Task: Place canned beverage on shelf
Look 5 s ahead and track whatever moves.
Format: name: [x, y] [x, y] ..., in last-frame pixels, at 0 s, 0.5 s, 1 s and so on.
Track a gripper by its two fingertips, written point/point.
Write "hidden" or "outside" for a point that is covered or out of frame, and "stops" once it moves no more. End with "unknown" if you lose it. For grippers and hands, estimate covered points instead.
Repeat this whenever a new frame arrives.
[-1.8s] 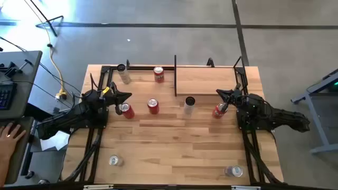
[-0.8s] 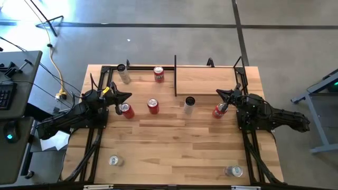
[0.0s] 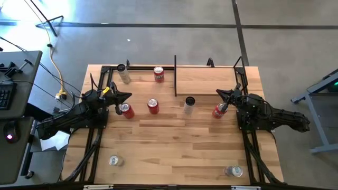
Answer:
robot's right gripper: [217, 90]/[217, 90] [217, 90]/[217, 90] [217, 90]/[217, 90] [220, 86]/[220, 86] [221, 82]/[221, 82] [210, 89]/[212, 86] [212, 103]/[217, 96] [216, 111]/[221, 104] [214, 112]/[219, 105] [219, 113]/[225, 107] [220, 113]/[227, 106]

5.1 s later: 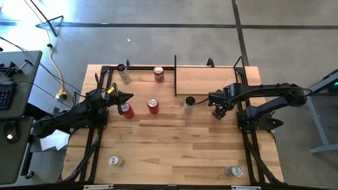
red soda can: [220, 111] [220, 111] [219, 111] [215, 110] [209, 101] [195, 78] [189, 70] [187, 69] stops
robot's right gripper: [220, 112]/[227, 105] [218, 112]/[225, 105] [217, 112]/[223, 105] [215, 112]/[221, 106] [208, 100]/[214, 94] [194, 75]/[199, 69] [188, 69]/[193, 63] [185, 67]/[190, 62] [184, 67]/[189, 61] [185, 62]/[189, 54] [184, 61]/[184, 60]

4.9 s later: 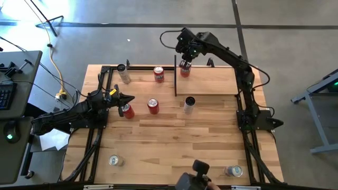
robot's left gripper: [135, 97]/[135, 98] [134, 96]/[134, 97] [132, 88]/[132, 88] [142, 82]/[142, 82] [149, 87]/[150, 90] [149, 92]/[149, 92] [149, 92]/[149, 92] [147, 94]/[147, 94] stops
robot's right gripper: [185, 59]/[185, 58] [186, 65]/[186, 65] [196, 72]/[196, 72] [197, 73]/[197, 73] [196, 75]/[196, 75] [187, 81]/[187, 81] [185, 81]/[187, 77] [171, 84]/[173, 76] [155, 104]/[157, 94] [151, 106]/[153, 96] [151, 107]/[153, 97]

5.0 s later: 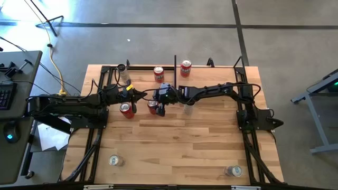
red soda can: [153, 106] [153, 106] [163, 98] [173, 89] [182, 82] [190, 77] [198, 71] [199, 68] stops
robot's right gripper: [151, 107]/[153, 97] [150, 108]/[152, 99] [151, 107]/[152, 99] [160, 98]/[160, 89] [191, 73]/[193, 64] [196, 69]/[198, 61] [198, 67]/[200, 61] [197, 67]/[199, 60] [198, 67]/[200, 60] [198, 66]/[201, 59] [202, 64]/[204, 59]

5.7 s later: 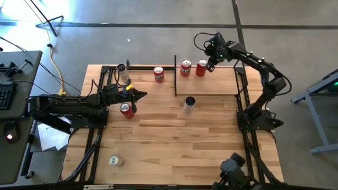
slim white can with black top: [189, 105] [189, 105] [189, 105] [189, 105] [189, 105] [189, 105] [189, 105] [189, 105] [194, 98] [207, 82] [213, 71]
robot's right gripper: [210, 61]/[210, 61] [206, 61]/[206, 61] [204, 60]/[204, 60] [205, 53]/[205, 53] [200, 79]/[200, 79] [195, 104]/[198, 97] [188, 106]/[193, 94] [185, 107]/[190, 96] [187, 102]/[189, 94] [205, 82]/[208, 74] [210, 68]/[213, 62]

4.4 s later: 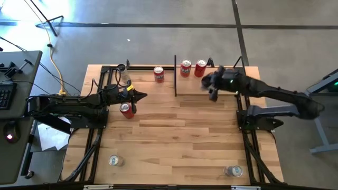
slim white can with black top: [205, 84] [214, 71] [212, 68] [214, 67] stops
robot's right gripper: [202, 85]/[205, 77] [210, 69]/[214, 62] [209, 66]/[213, 60] [211, 66]/[216, 60] [212, 65]/[219, 57] [216, 63]/[223, 55] [225, 61]/[227, 59] [226, 58]/[226, 58] [224, 56]/[224, 56] [212, 68]/[212, 68] [201, 93]/[201, 93]

